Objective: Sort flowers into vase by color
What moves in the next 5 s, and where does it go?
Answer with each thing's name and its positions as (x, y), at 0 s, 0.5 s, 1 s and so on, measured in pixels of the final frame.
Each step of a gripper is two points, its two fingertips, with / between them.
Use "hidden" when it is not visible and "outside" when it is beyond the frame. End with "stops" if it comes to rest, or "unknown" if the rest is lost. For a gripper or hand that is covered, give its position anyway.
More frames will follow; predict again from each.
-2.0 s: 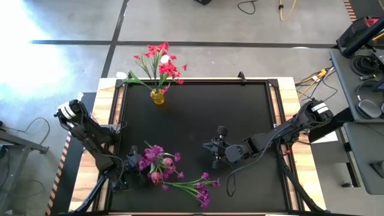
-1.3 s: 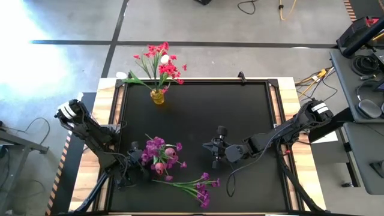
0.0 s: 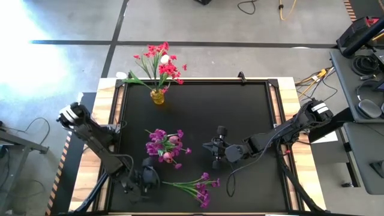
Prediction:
purple flower bunch: (191, 188) (191, 188) (191, 188) (191, 188) (191, 188) (184, 183) (169, 171) (155, 159) (152, 144) (154, 136) (149, 136)
left gripper: (157, 184)/(158, 175) (161, 185)/(163, 176) (165, 186)/(167, 176) (169, 186)/(170, 178) (170, 185)/(171, 181) (166, 180)/(166, 179) (153, 171)/(154, 169) (141, 161)/(141, 159) (138, 150)/(137, 149) (139, 144)/(138, 142) (135, 140)/(135, 139)
right gripper: (203, 144)/(203, 146) (203, 144)/(203, 146) (202, 144)/(202, 146) (202, 144)/(202, 146) (202, 144)/(202, 146) (202, 144)/(202, 146) (202, 144)/(202, 146) (202, 144)/(202, 146) (202, 144)/(202, 146) (200, 141)/(200, 145) (188, 139)/(189, 148)

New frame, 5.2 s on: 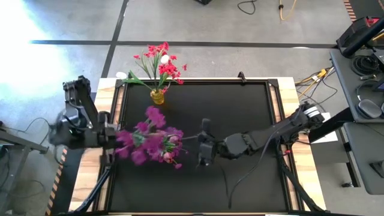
purple flower bunch: (146, 137) (126, 146) (140, 153) (157, 157) (155, 149) (155, 142) (154, 134) (145, 126) (132, 119) (127, 122) (126, 125)
left gripper: (133, 139)/(133, 137) (127, 135)/(127, 133) (138, 137)/(138, 136) (150, 138)/(150, 137) (152, 132)/(152, 130) (152, 129)/(152, 127) (152, 127)/(152, 125) (147, 127)/(147, 125) (140, 129)/(140, 127) (139, 133)/(139, 131) (141, 136)/(141, 134)
right gripper: (181, 139)/(182, 150) (157, 141)/(157, 154) (147, 142)/(147, 154) (145, 140)/(146, 150) (146, 134)/(146, 137) (146, 130)/(146, 133) (146, 126)/(146, 128) (148, 121)/(148, 125) (153, 116)/(153, 123) (170, 113)/(172, 116) (192, 107)/(200, 113)

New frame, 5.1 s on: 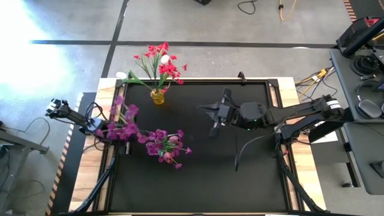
purple flower bunch: (125, 126) (136, 131) (146, 136) (152, 140) (156, 141) (158, 142) (157, 143) (160, 143) (164, 142) (162, 143) (159, 143)
left gripper: (141, 136)/(141, 134) (145, 139)/(145, 137) (149, 142)/(149, 140) (154, 144)/(154, 142) stops

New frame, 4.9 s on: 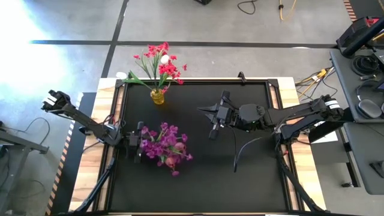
purple flower bunch: (161, 143) (154, 143) (149, 144) (145, 142) (145, 143) (146, 140) (147, 138) stops
purple bouquet with pink tulips: (170, 152) (165, 154) (163, 149) (158, 148) (156, 151) (157, 150) (159, 149) stops
left gripper: (155, 146)/(155, 144) (153, 146)/(153, 144) (150, 146)/(151, 144) (146, 145)/(147, 143) (146, 144)/(146, 142) (144, 144)/(146, 139) (143, 144)/(146, 136) (141, 144)/(146, 133) (138, 143)/(143, 130) (130, 139)/(134, 126) (127, 124)/(128, 117)
right gripper: (197, 108)/(205, 114) (197, 108)/(205, 114) (197, 108)/(205, 114) (197, 108)/(205, 114) (197, 108)/(205, 114) (197, 108)/(204, 114) (197, 109)/(204, 114) (197, 109)/(204, 115) (197, 109)/(204, 115) (197, 109)/(204, 115) (197, 118)/(199, 121)

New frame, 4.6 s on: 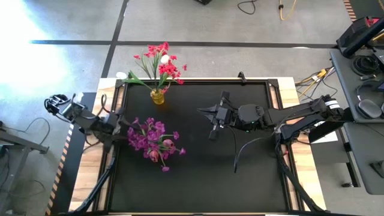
left gripper: (128, 139)/(132, 125) (128, 123)/(129, 117) (132, 121)/(132, 119) (132, 122)/(132, 120) (137, 124)/(137, 122) (139, 120)/(139, 118) (139, 118)/(139, 116) (140, 117)/(140, 115) (144, 119)/(144, 118) (147, 121)/(147, 119) (148, 121)/(148, 119)
right gripper: (197, 109)/(204, 115) (198, 119)/(200, 121) (201, 121)/(202, 123) (201, 123)/(201, 125) (202, 124)/(202, 126) (205, 124)/(206, 126) (207, 124)/(208, 126) (209, 124)/(209, 126) (212, 125)/(213, 127) (222, 125)/(222, 127) (235, 124)/(236, 126)

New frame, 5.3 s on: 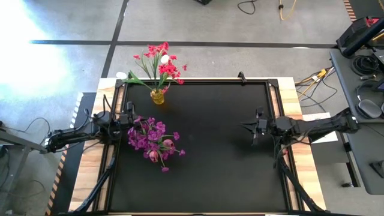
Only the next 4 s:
right gripper: (239, 123)/(240, 125) (241, 119)/(242, 121) (245, 113)/(246, 115) stops

